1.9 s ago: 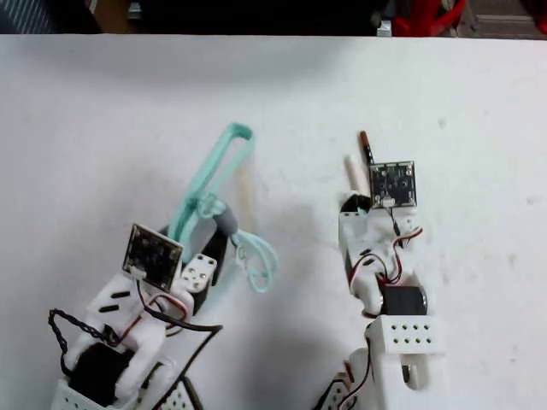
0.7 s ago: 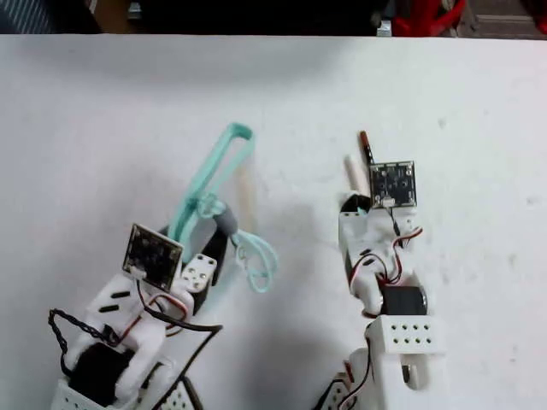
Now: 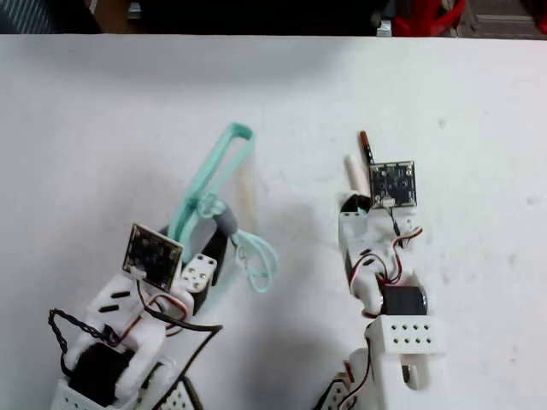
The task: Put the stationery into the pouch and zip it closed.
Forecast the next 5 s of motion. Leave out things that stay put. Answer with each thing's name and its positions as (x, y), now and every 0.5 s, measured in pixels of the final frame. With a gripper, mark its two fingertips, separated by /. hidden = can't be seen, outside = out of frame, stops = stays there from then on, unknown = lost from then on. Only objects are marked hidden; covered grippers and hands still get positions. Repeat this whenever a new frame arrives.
brown and black pen: (373, 177) (373, 177) (373, 177) (373, 177) (373, 177) (374, 177) (375, 177) (379, 176) (395, 161) (394, 138) (381, 167)
right gripper: (354, 195)/(359, 196) (355, 195)/(376, 194) (370, 190)/(395, 191) (385, 186)/(414, 188) (373, 155)/(401, 153) (359, 151)/(385, 146) (361, 155)/(381, 150) (368, 157)/(376, 155) (380, 131)/(388, 128) (379, 96)/(390, 93) (359, 120)/(371, 115)

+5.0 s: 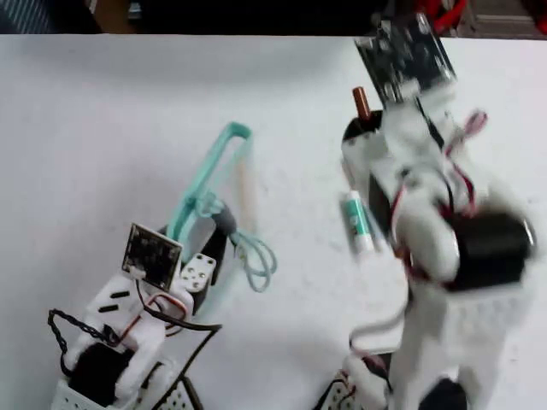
translucent pouch with teal zipper: (215, 206) (215, 206) (224, 210) (229, 213) stops
brown and black pen: (381, 167) (357, 175) (300, 127) (240, 98) (250, 110) (260, 131) hidden hidden hidden hidden hidden
left gripper: (211, 214)/(220, 219) (211, 214)/(220, 219) (223, 216)/(231, 222) (227, 218)/(236, 225) stops
right gripper: (359, 120)/(371, 115) (332, 138)/(347, 132) (278, 97)/(296, 87) (216, 61)/(234, 52) (237, 69)/(252, 65) (261, 93)/(288, 88) (288, 107)/(361, 89) (342, 129)/(395, 123) (348, 179)/(381, 177) (343, 184)/(370, 180) (342, 187)/(366, 183)

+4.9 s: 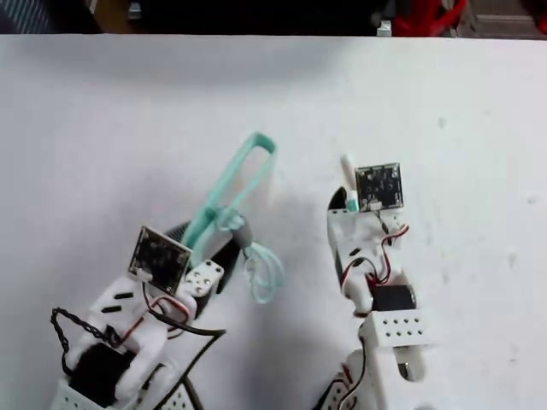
right gripper: (342, 187)/(367, 184) (340, 185)/(362, 183) (338, 185)/(349, 186) (338, 185)/(350, 186) (338, 185)/(353, 185) stops

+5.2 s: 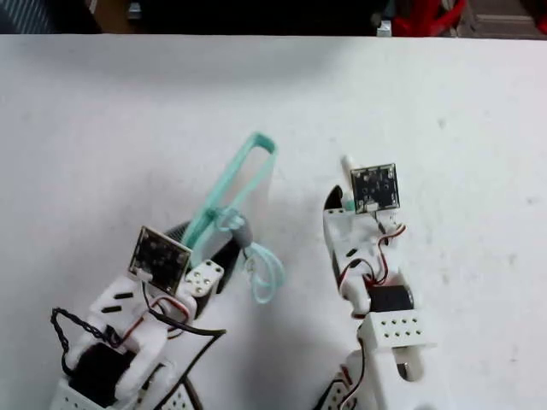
right gripper: (338, 185)/(357, 184) (338, 185)/(346, 186) (338, 185)/(355, 184) (338, 185)/(357, 184) (338, 185)/(357, 184) (338, 185)/(357, 184) (338, 185)/(357, 184) (338, 185)/(357, 184) (338, 185)/(357, 184) (338, 185)/(357, 184) (342, 185)/(364, 182)

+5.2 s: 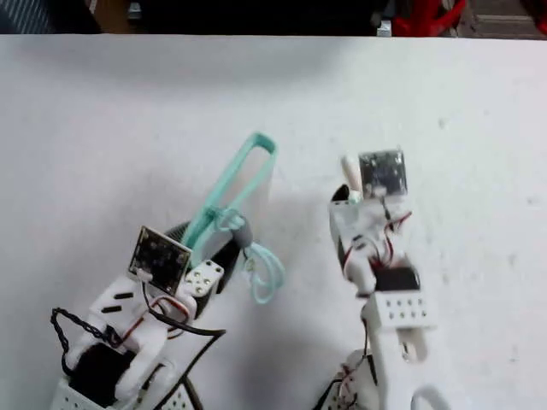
green and white glue stick: (356, 222) hidden (352, 224) (343, 227) (343, 227) (343, 223) (344, 201) (346, 179) (342, 154) (343, 141) (309, 142)
right gripper: (344, 184)/(369, 181) (341, 202)/(369, 197) (340, 212)/(362, 206) (331, 217)/(347, 211) (331, 217)/(346, 211) (331, 212)/(346, 206) (330, 186)/(348, 181) (329, 161)/(350, 155) (321, 133)/(348, 128) (321, 120)/(353, 113) (284, 123)/(318, 111)

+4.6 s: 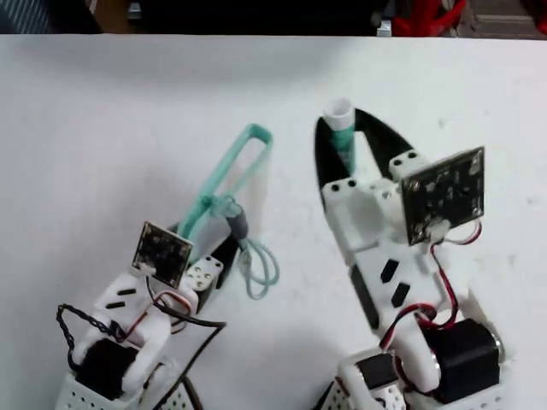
green and white glue stick: (344, 139) (300, 143) (309, 159) (299, 157) (260, 128) (242, 124) (238, 155) hidden hidden hidden hidden
right gripper: (321, 118)/(355, 110) (275, 125)/(309, 111) (284, 141)/(318, 128) (274, 140)/(306, 127) (234, 111)/(264, 97) (218, 110)/(247, 99) (235, 133)/(270, 122) (324, 122)/(381, 112) (372, 163)/(398, 165) (363, 189)/(378, 191) (362, 190)/(376, 192)

